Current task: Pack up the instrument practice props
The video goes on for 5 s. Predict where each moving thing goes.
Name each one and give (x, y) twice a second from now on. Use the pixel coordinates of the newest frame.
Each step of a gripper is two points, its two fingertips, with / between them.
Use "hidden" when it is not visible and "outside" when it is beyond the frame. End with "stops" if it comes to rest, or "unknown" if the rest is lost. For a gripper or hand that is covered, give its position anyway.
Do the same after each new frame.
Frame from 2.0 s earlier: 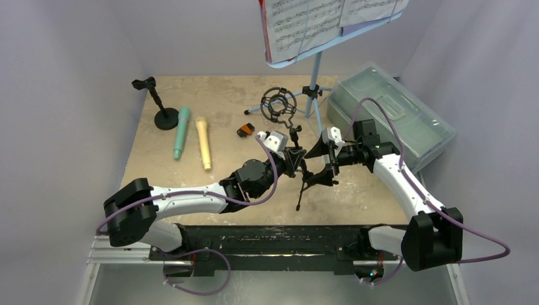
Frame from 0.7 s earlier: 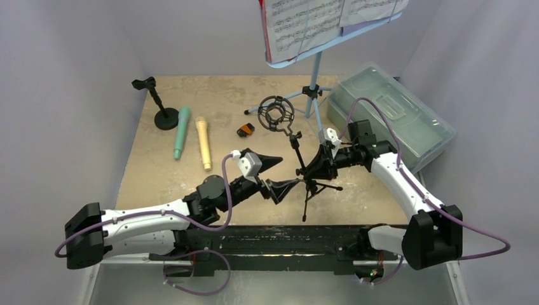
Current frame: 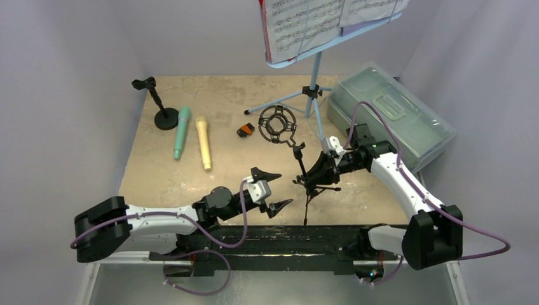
robot's left gripper: (282, 175)/(293, 198) (292, 170)/(299, 184) (301, 176)/(303, 182) (302, 176)/(304, 178) (301, 173)/(302, 172) (282, 173)/(293, 183) (285, 168)/(297, 191) (295, 165)/(302, 179) (300, 173)/(302, 177) (298, 175)/(300, 174) (282, 171)/(291, 164)

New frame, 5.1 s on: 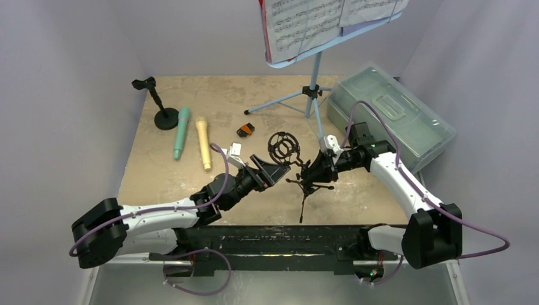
black tripod microphone stand with shock mount: (297, 169) (296, 171) (296, 171) (296, 171) (296, 171) (296, 171) (298, 169) (298, 166) (290, 160) (289, 158) (294, 161)
robot's left gripper: (278, 171)/(289, 166) (273, 183)/(283, 198) (285, 173)/(296, 194) (288, 174)/(299, 195) (297, 168)/(307, 187) (296, 163)/(306, 182) (304, 163)/(310, 175) (309, 168)/(311, 171) (303, 157)/(305, 161) (296, 156)/(299, 160) (298, 160)/(306, 173)
robot's right gripper: (303, 179)/(302, 176) (303, 179)/(302, 176) (303, 179)/(302, 176) (303, 179)/(302, 176) (303, 179)/(302, 176) (303, 179)/(302, 176) (303, 179)/(302, 176) (303, 179)/(302, 175) (304, 187)/(300, 168) (306, 188)/(302, 164) (310, 182)/(308, 157)

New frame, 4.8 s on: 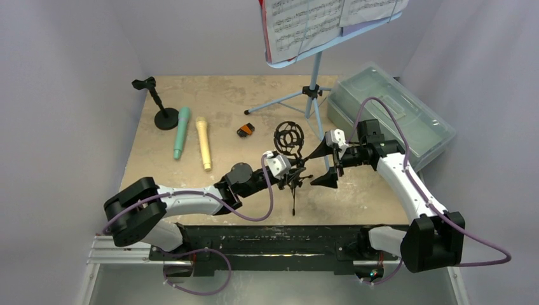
black tripod microphone stand with shock mount: (292, 160) (298, 163) (296, 160) (280, 144) (219, 121) (183, 133) (168, 151) (157, 161) (152, 164) (167, 160) (173, 160)
robot's left gripper: (303, 161)/(305, 165) (289, 160)/(300, 180) (295, 169)/(298, 176) (275, 153)/(279, 156) (221, 129)/(226, 130) (190, 137)/(196, 136) (171, 155)/(177, 153) (160, 166)/(165, 164) (154, 170)/(173, 157) (176, 158)/(200, 147) (186, 160)/(211, 153)

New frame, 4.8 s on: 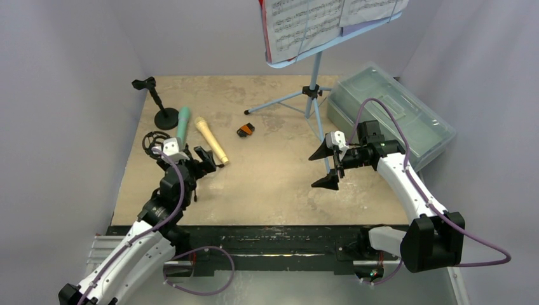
black tripod microphone stand with shock mount: (174, 159) (170, 161) (166, 163) (170, 160) (169, 153) (155, 153) (153, 156) stops
robot's left gripper: (186, 158)/(211, 151) (180, 166)/(203, 156) (171, 161)/(182, 154) (169, 155)/(182, 148) (174, 150)/(180, 148) (152, 151)/(157, 148) (147, 162)/(169, 145) (165, 165)/(189, 150) (184, 165)/(208, 158) (221, 140)/(236, 144) (249, 86)/(259, 95)
robot's right gripper: (311, 184)/(309, 159) (311, 184)/(309, 159) (311, 184)/(309, 159) (311, 185)/(309, 160) (311, 185)/(309, 160) (312, 186)/(308, 160) (312, 186)/(309, 160) (312, 186)/(309, 160) (313, 185)/(311, 159) (315, 177)/(317, 150) (316, 174)/(318, 148)

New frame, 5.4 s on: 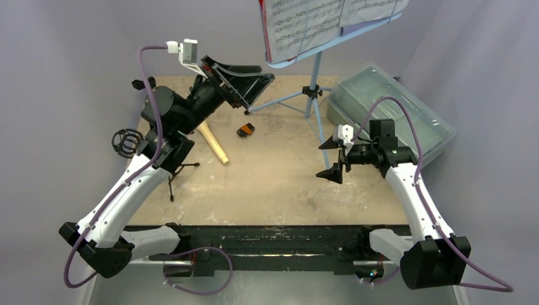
white sheet music page: (303, 24) (303, 24) (303, 24) (303, 24) (290, 29) (258, 35) (247, 43) (237, 61) (238, 113) (236, 108) (232, 97)
pink sheet music page: (300, 24) (300, 24) (300, 24) (300, 24) (294, 26) (283, 29) stops
red sheet: (301, 21) (301, 21) (301, 21) (301, 21) (299, 22) (289, 24) stops
robot's left gripper: (260, 66)/(272, 73) (269, 58)/(286, 60) (271, 54)/(289, 56) (281, 54)/(291, 56) (264, 60)/(265, 60) (226, 62)/(227, 62) (210, 76)/(212, 76) (197, 104)/(198, 105) (204, 127)/(205, 126) (211, 104)/(212, 104) (201, 88)/(202, 87)

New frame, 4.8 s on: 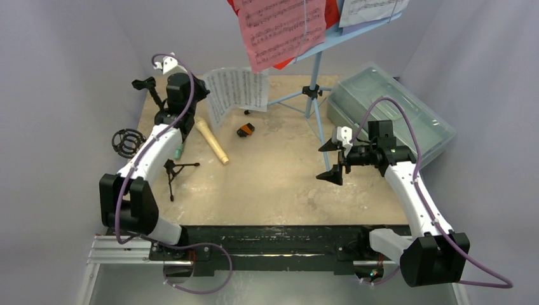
white sheet music page: (234, 92) (227, 104) (225, 107) (224, 108) stops
clear storage box lid: (396, 113) (396, 113) (396, 113) (396, 113) (396, 113) (396, 113) (396, 113) (396, 113) (397, 114) (401, 115) (404, 121)
robot's left gripper: (202, 82)/(203, 82) (204, 99)/(204, 99) (199, 105)/(210, 98) (186, 112)/(209, 103) (202, 131)/(222, 129) (211, 142)/(228, 141) (215, 144)/(229, 145) (217, 147)/(231, 148) (216, 152)/(233, 154) stops
robot's right gripper: (316, 176)/(318, 150) (316, 177)/(318, 151) (316, 177)/(318, 151) (316, 177)/(318, 151) (316, 176)/(318, 151) (316, 176)/(318, 150) (316, 176)/(318, 150) (317, 176)/(319, 150) (326, 164)/(333, 136) (331, 154)/(340, 124) (335, 140)/(349, 107)

